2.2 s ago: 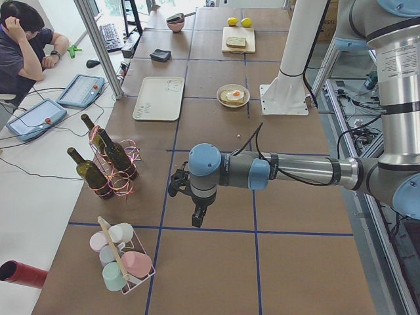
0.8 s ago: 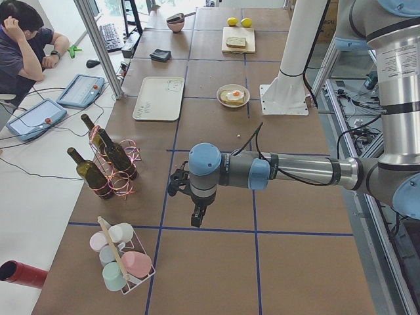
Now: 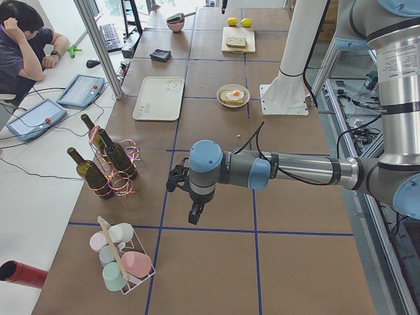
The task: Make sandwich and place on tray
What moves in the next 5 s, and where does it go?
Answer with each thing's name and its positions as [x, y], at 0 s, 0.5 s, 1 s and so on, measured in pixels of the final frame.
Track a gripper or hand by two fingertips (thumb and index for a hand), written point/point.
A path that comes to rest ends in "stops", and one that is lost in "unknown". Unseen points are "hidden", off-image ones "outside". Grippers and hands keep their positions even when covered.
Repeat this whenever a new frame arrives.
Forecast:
plain bread slice: [236, 42] [236, 42] [236, 42] [236, 42] [236, 42] [236, 42] [236, 42] [236, 43] [233, 46] [231, 48] [228, 58]
robot's right gripper: [224, 15]/[224, 12] [232, 22]/[232, 20] [235, 27]/[235, 25] [233, 35]/[233, 33] [232, 40]/[232, 37] [233, 42]/[233, 40] [233, 42]/[233, 41] [234, 41]/[234, 41] [235, 42]/[235, 41] [229, 45]/[229, 45] [220, 54]/[220, 54]

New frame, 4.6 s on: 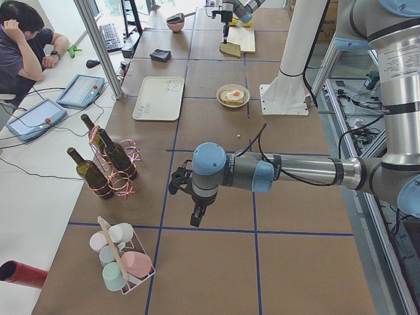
plain bread slice: [230, 49] [227, 62] [224, 74] [226, 81] [229, 88] [230, 92] [230, 92] [230, 92] [230, 92] hidden hidden
robot's left gripper: [197, 222]/[206, 200] [198, 223]/[207, 201] [198, 225]/[207, 202] [198, 225]/[207, 203] [198, 225]/[206, 202] [197, 223]/[206, 201] [190, 213]/[200, 192] [159, 178]/[175, 162] [161, 145]/[177, 130] [188, 115]/[200, 101] [212, 107]/[217, 92]
robot's right gripper: [226, 46]/[226, 46] [220, 59]/[219, 59] [224, 78]/[224, 78] [228, 87]/[228, 86] [227, 87]/[227, 87] [223, 85]/[222, 83] [205, 70]/[206, 66] [197, 46]/[196, 40] [203, 18]/[201, 13] [215, 8]/[213, 2] [221, 6]/[220, 0]

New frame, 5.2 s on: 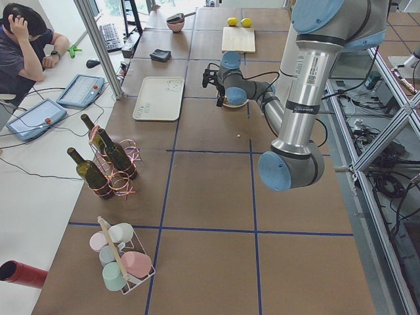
plain bread slice: hidden hidden hidden [230, 92] [230, 92] [230, 89] [216, 87] [190, 84] [175, 85] [165, 88] [157, 91]
round cream plate: [233, 96] [233, 96] [233, 96] [233, 96] [233, 95] [232, 93] [218, 91] [193, 87] [178, 88] [168, 91] [161, 94]
bread slice with fried egg: hidden hidden hidden [233, 96] [233, 96] [232, 94] [218, 91] [193, 88] [178, 89] [168, 92] [160, 95]
hand on the left: [9, 28]/[10, 16] [9, 28]/[11, 16] [9, 29]/[12, 17] [10, 29]/[14, 18] [13, 30]/[18, 20] [11, 30]/[17, 19] [14, 31]/[20, 20] [22, 32]/[26, 22] [23, 32]/[27, 22] [20, 31]/[25, 21] [19, 31]/[24, 20]
robot's left gripper: [219, 106]/[222, 92] [227, 107]/[227, 99] [227, 112]/[227, 105] [230, 110]/[229, 104] [233, 111]/[233, 106] [235, 107]/[235, 105] [229, 103]/[229, 103] [203, 98]/[203, 98] [172, 98]/[172, 97] [163, 102]/[163, 101] [161, 104]/[162, 101]

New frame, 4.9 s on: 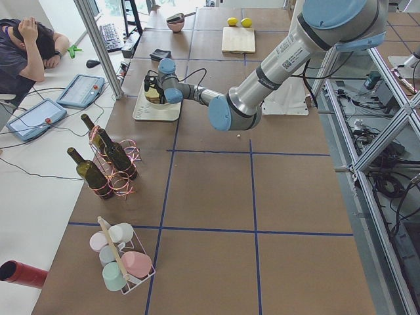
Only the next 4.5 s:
hand on the left: [18, 31]/[23, 20] [23, 31]/[26, 21] [27, 30]/[30, 21] [31, 30]/[33, 21] [27, 30]/[29, 21] [23, 30]/[24, 21] [20, 30]/[20, 20] [20, 30]/[20, 20] [21, 30]/[24, 21] [23, 30]/[30, 22]
robot's left gripper: [162, 103]/[162, 102] [154, 107]/[157, 96] [160, 107]/[165, 94] [160, 130]/[170, 117] [178, 188]/[187, 169] [205, 224]/[211, 201] [212, 233]/[217, 210] [215, 236]/[220, 212] stops

